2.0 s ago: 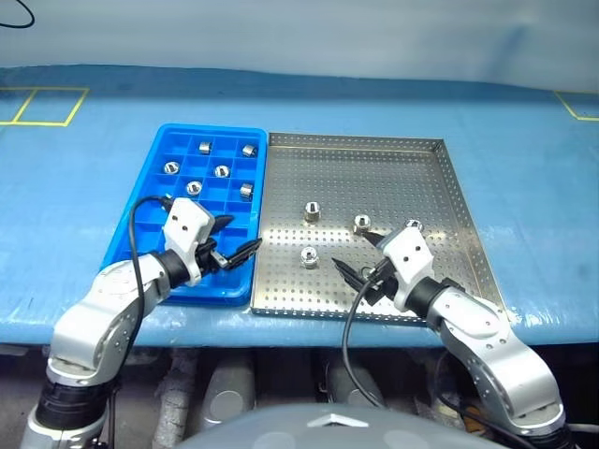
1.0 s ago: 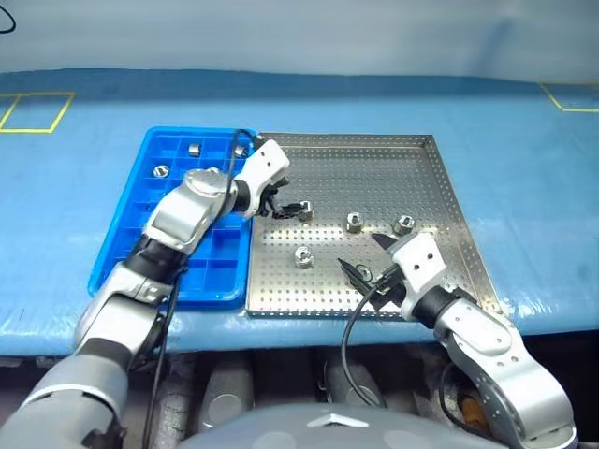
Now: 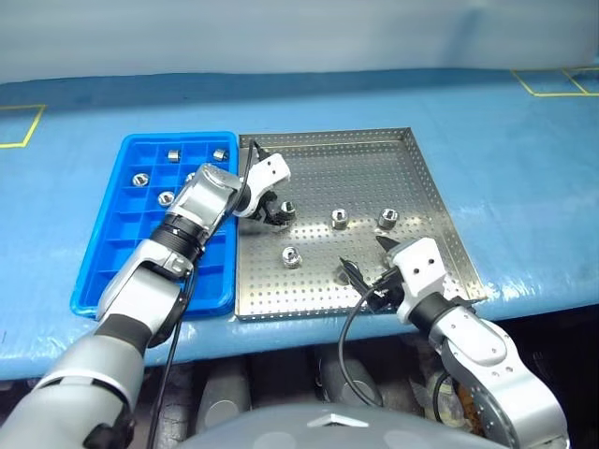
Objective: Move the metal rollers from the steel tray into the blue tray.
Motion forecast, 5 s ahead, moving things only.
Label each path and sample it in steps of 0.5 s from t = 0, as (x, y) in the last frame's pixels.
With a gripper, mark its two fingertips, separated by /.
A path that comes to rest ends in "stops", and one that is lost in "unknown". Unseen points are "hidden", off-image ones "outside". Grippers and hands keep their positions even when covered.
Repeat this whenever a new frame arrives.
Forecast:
metal roller: (287, 210) (290, 211) (276, 179) (197, 193) (153, 201) hidden hidden (137, 220) (121, 227) (120, 227) hidden
metal roller: (292, 257) (292, 257) (291, 256) (307, 256) hidden hidden (314, 256) (297, 256) (285, 255) (285, 255) (223, 231)
metal roller: (340, 219) (340, 219) (339, 219) (363, 226) (376, 230) (372, 228) (367, 225) (345, 220) (332, 217) (331, 217) (354, 223)
metal roller: (387, 219) (387, 219) (387, 218) (412, 230) (427, 237) (421, 235) (416, 232) (394, 221) (380, 216) (379, 216) (403, 227)
metal roller: (392, 259) (392, 259) (391, 259) (416, 271) (431, 277) (426, 274) (421, 271) (400, 259) (387, 254) (387, 253) (409, 265)
left gripper: (278, 199)/(288, 222) (293, 203)/(303, 217) (280, 171)/(291, 183) (200, 185)/(213, 192) (159, 191)/(175, 195) (172, 180)/(197, 189) (185, 168)/(220, 182) (299, 208)/(315, 241) (296, 238)/(301, 275) (287, 246)/(289, 265) (219, 223)/(234, 238)
right gripper: (339, 257)/(375, 236) (340, 259)/(375, 238) (339, 258)/(374, 237) (288, 246)/(316, 216) (253, 240)/(280, 206) (264, 240)/(292, 209) (274, 241)/(304, 212) (332, 282)/(364, 256) (335, 285)/(369, 262) (330, 276)/(364, 252) (282, 263)/(309, 231)

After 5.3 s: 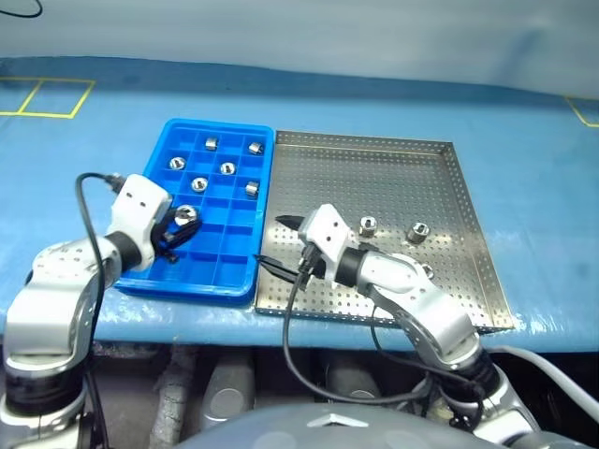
metal roller: hidden (173, 199) (177, 197) (179, 196) (178, 196) hidden hidden (123, 224) (116, 228) (117, 228) hidden
metal roller: (185, 217) (167, 233) (162, 238) (153, 243) (153, 250) hidden hidden (99, 290) (93, 296) (94, 294) hidden
metal roller: (368, 226) (376, 229) (379, 231) (382, 232) (380, 231) (371, 228) (353, 222) (334, 217) (331, 218) (317, 183) (250, 177)
metal roller: hidden hidden hidden hidden hidden hidden (359, 276) (343, 270) (339, 268) (340, 268) hidden
metal roller: (417, 233) (427, 238) (430, 241) (432, 242) (431, 242) (422, 236) (404, 226) (382, 217) (376, 214) (377, 215) (396, 223)
metal roller: (423, 273) (429, 279) (432, 281) (433, 283) (432, 283) (425, 277) (410, 266) (389, 255) (384, 253) hidden (414, 268)
left gripper: (179, 209)/(201, 222) (159, 225)/(184, 235) (154, 231)/(178, 241) (146, 238)/(168, 245) (139, 241)/(172, 246) (208, 212)/(239, 231) (305, 184)/(325, 218) (337, 195)/(351, 225) (333, 207)/(341, 226) (315, 174)/(325, 190) (242, 170)/(260, 182)
right gripper: (254, 255)/(275, 218) (242, 263)/(261, 224) (240, 266)/(260, 228) (242, 268)/(262, 231) (243, 266)/(264, 229) (279, 265)/(304, 233) (323, 266)/(355, 241) (336, 268)/(372, 246) (336, 263)/(373, 241) (321, 255)/(356, 232) (291, 249)/(322, 223)

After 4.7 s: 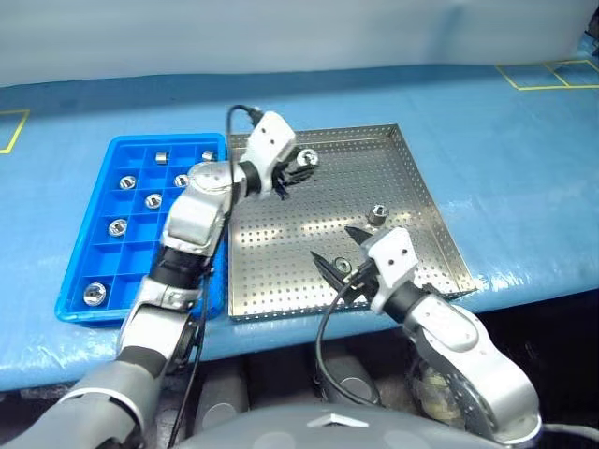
metal roller: (117, 227) hidden hidden (162, 204) (164, 203) (164, 204) (141, 214) (124, 224) (133, 219) (132, 219) (145, 212)
metal roller: (95, 294) hidden hidden hidden hidden hidden (115, 275) (101, 288) (108, 283) (107, 283) hidden
metal roller: (307, 160) (212, 189) (183, 220) (173, 228) (174, 233) hidden (156, 246) (143, 254) (150, 251) (149, 251) hidden
metal roller: (341, 268) hidden hidden hidden hidden hidden (355, 273) (344, 269) (349, 271) (349, 266) (312, 216)
metal roller: (377, 215) (409, 228) (412, 230) (414, 231) (417, 233) (417, 233) (398, 223) (383, 217) (390, 220) (390, 219) (403, 226)
left gripper: (302, 150)/(315, 168) (202, 183)/(224, 192) (174, 214)/(196, 221) (165, 223)/(186, 229) (165, 228)/(189, 232) (234, 184)/(267, 206) (324, 208)/(341, 244) (328, 213)/(342, 252) (317, 220)/(330, 261) (316, 225)/(331, 266) (250, 207)/(278, 239)
right gripper: (311, 251)/(344, 227) (278, 248)/(307, 220) (272, 254)/(300, 224) (258, 261)/(282, 228) (256, 262)/(278, 228) (279, 256)/(305, 225) (342, 283)/(373, 258) (332, 268)/(366, 253) (330, 277)/(360, 259) (339, 271)/(360, 257) (303, 221)/(323, 209)

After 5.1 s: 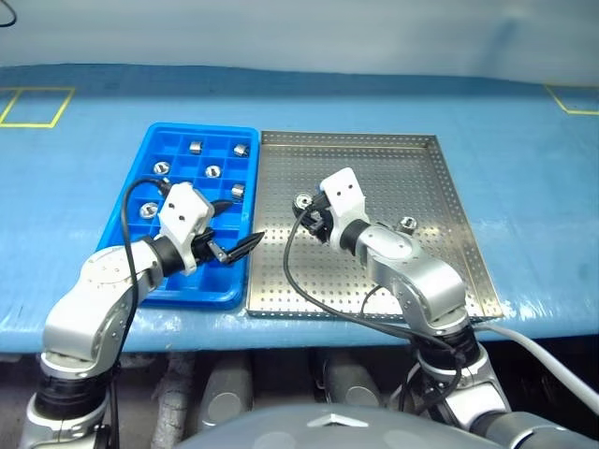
metal roller: (149, 210) (163, 204) (176, 198) (180, 196) (168, 201) (146, 212) (139, 215) (140, 215) (142, 213) (169, 200) (182, 195)
metal roller: (303, 204) (264, 202) (227, 203) (224, 205) (230, 209) hidden hidden (193, 220) (195, 220) (220, 213) (230, 210)
metal roller: (406, 227) (419, 234) (431, 241) (434, 243) (435, 243) hidden (399, 223) (402, 222) (328, 197) (256, 202) (241, 231)
metal roller: hidden hidden (433, 283) (434, 284) (425, 278) (408, 266) (404, 262) (404, 263) (402, 266) (428, 278) (435, 284)
left gripper: (234, 202)/(265, 232) (207, 210)/(244, 237) (185, 216)/(226, 240) (193, 211)/(232, 237) (233, 200)/(265, 231) (281, 198)/(306, 233) (299, 208)/(320, 244) (298, 210)/(318, 247) (263, 204)/(290, 236) (188, 224)/(227, 249) (188, 228)/(227, 252)
right gripper: (294, 209)/(314, 197) (256, 207)/(275, 195) (221, 209)/(238, 195) (222, 208)/(243, 192) (285, 204)/(309, 189) (364, 211)/(393, 197) (377, 227)/(406, 210) (388, 224)/(412, 214) (315, 202)/(337, 189) (247, 209)/(264, 194) (233, 240)/(251, 224)

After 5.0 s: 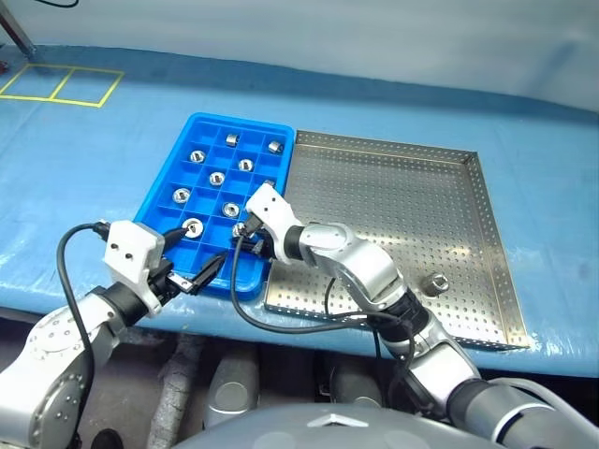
metal roller: (182, 195) (183, 195) (166, 203) (153, 209) (152, 209) (154, 208) (160, 205) (173, 200) (183, 195) stops
metal roller: hidden hidden (138, 257) hidden hidden hidden (132, 261) hidden hidden (153, 247) (153, 247)
metal roller: (192, 228) (194, 227) (178, 236) (168, 240) (167, 241) (167, 241) hidden (185, 232) (194, 227) stops
metal roller: (230, 210) (232, 208) hidden hidden hidden hidden (212, 215) (223, 211) (232, 208) stops
metal roller: (241, 231) (253, 239) (234, 242) hidden hidden hidden (229, 243) hidden hidden hidden hidden
metal roller: (435, 284) (436, 284) (423, 279) (416, 268) (415, 270) (378, 250) (287, 200) (252, 228) (228, 253) (223, 252) (212, 254)
left gripper: (188, 228)/(227, 252) (209, 228)/(245, 256) (252, 218)/(284, 248) (265, 213)/(292, 246) (265, 214)/(293, 247) (251, 215)/(280, 246) (213, 215)/(247, 240) (190, 226)/(227, 251) (176, 239)/(216, 263) (172, 256)/(212, 276) (165, 254)/(206, 272)
right gripper: (233, 240)/(251, 224) (227, 249)/(250, 221) (330, 245)/(360, 221) (380, 254)/(416, 236) (392, 267)/(421, 254) (362, 253)/(386, 242) (273, 206)/(297, 193) (241, 236)/(262, 221) (217, 262)/(237, 245) (212, 261)/(232, 244) (203, 263)/(221, 245)

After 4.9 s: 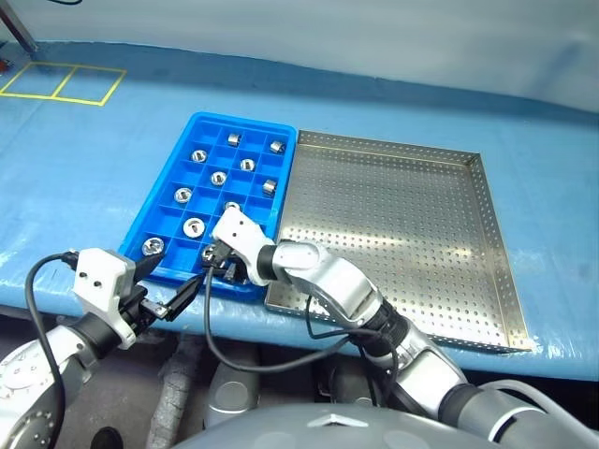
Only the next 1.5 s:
metal roller: (183, 195) (173, 200) (160, 206) (146, 212)
metal roller: (153, 247) (144, 254) (132, 262) (120, 270)
metal roller: (194, 227) (185, 232) (174, 238) (161, 244)
metal roller: (232, 208) hidden hidden (198, 218)
left gripper: (165, 254)/(205, 273) (193, 230)/(234, 250) (229, 201)/(268, 222) (259, 178)/(297, 204)
right gripper: (203, 263)/(221, 245) (249, 255)/(273, 238) (307, 245)/(338, 230) (356, 239)/(393, 226)

